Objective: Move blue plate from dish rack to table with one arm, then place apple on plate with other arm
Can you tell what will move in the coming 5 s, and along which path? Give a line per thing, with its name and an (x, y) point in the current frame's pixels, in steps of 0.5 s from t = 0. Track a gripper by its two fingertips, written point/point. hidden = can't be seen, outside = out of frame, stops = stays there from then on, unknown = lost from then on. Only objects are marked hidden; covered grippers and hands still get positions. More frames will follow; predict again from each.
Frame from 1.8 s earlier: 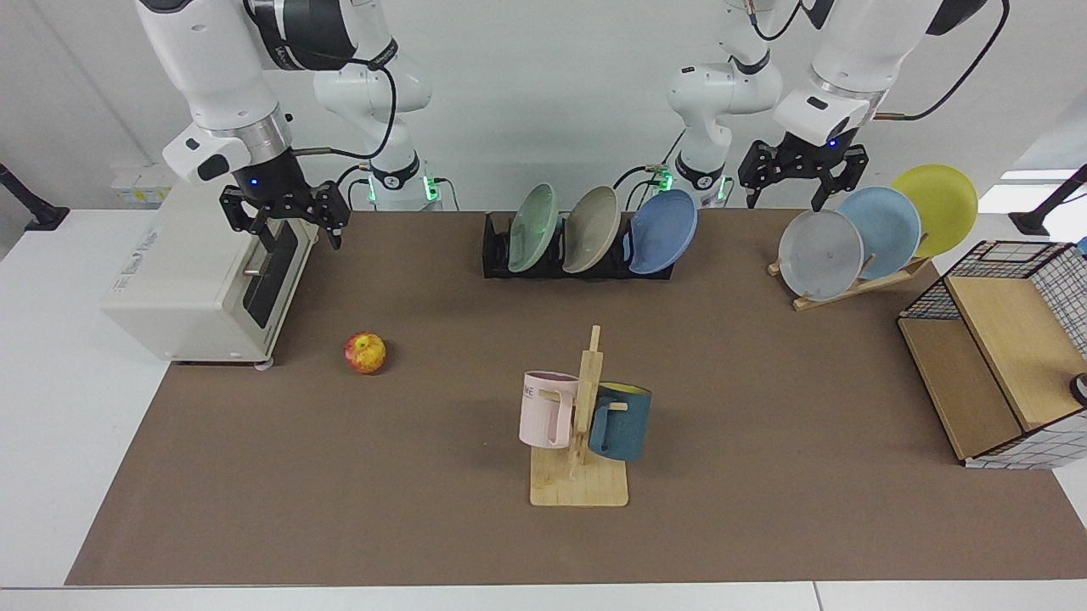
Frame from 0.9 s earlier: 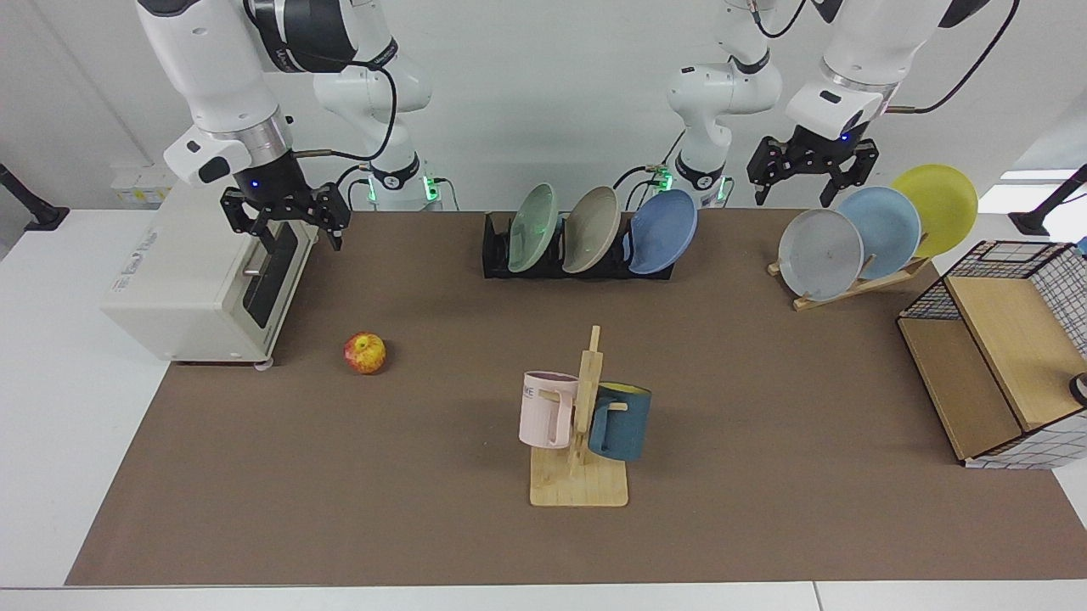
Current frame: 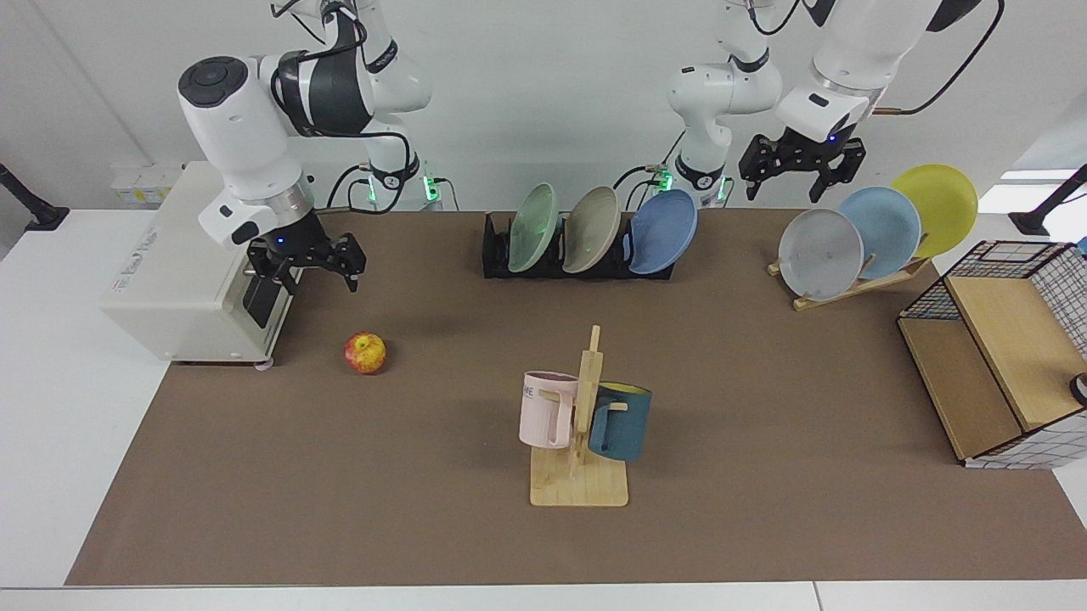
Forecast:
blue plate: (661, 233) (661, 233) (661, 233) (659, 233) (651, 231) (653, 232) (672, 252) (688, 275) (641, 310) (603, 336) (603, 336)
red-yellow apple: (363, 353) (363, 353) (363, 353) (363, 353) (363, 353) (361, 354) (347, 334) (334, 310) (329, 290) (328, 276) (331, 275)
left gripper: (285, 290)/(353, 290) (322, 346)/(380, 342) (338, 360)/(389, 356) (342, 363)/(389, 358) (343, 363)/(388, 358) (341, 364)/(385, 359) (325, 342)/(373, 339) (309, 317)/(361, 315) (303, 296)/(357, 294) (301, 281)/(357, 280) (304, 280)/(360, 280)
right gripper: (751, 199)/(814, 202) (692, 219)/(743, 224) (673, 216)/(719, 221) (655, 210)/(697, 215) (656, 209)/(676, 213) (665, 210)/(677, 213) (694, 230)/(705, 233) (718, 253)/(728, 256) (674, 284)/(683, 289) (634, 305)/(644, 313) (627, 304)/(640, 314)

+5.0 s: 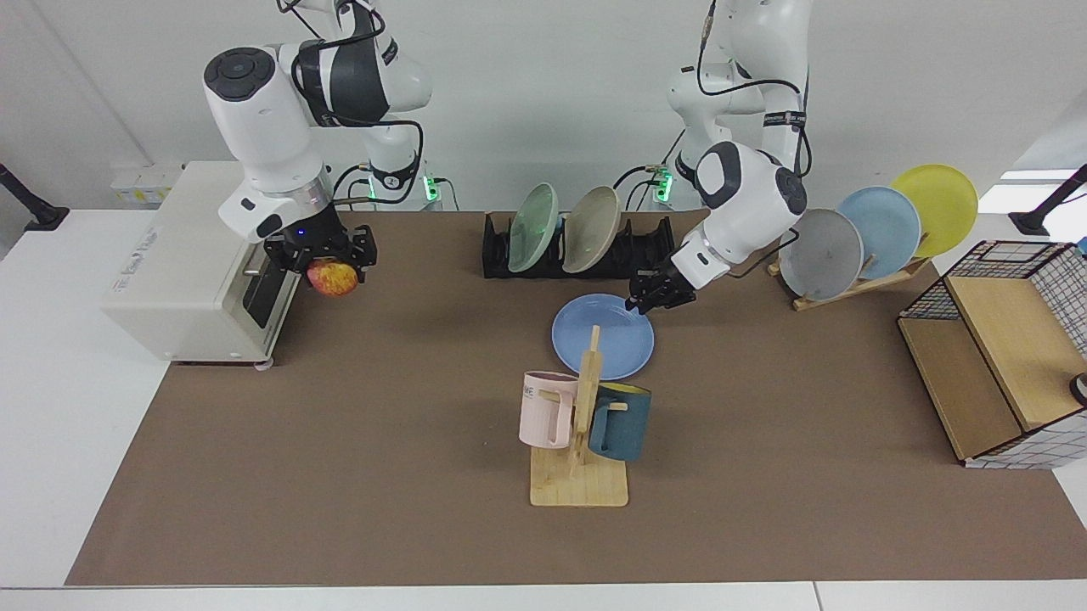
red-yellow apple: (331, 275) (393, 267) (465, 267) (541, 285) (585, 309) (600, 318) stops
left gripper: (304, 280)/(360, 280) (368, 275)/(421, 271) (441, 275)/(491, 270) (518, 292)/(566, 288) (563, 315)/(608, 312) (578, 324)/(622, 322) (587, 328)/(630, 326) (580, 328)/(628, 328) (568, 315)/(623, 317) (463, 322)/(526, 318) (298, 311)/(373, 309)
right gripper: (627, 304)/(640, 314) (686, 266)/(728, 277) (733, 237)/(796, 245) (754, 224)/(821, 230) (760, 223)/(825, 226) stops

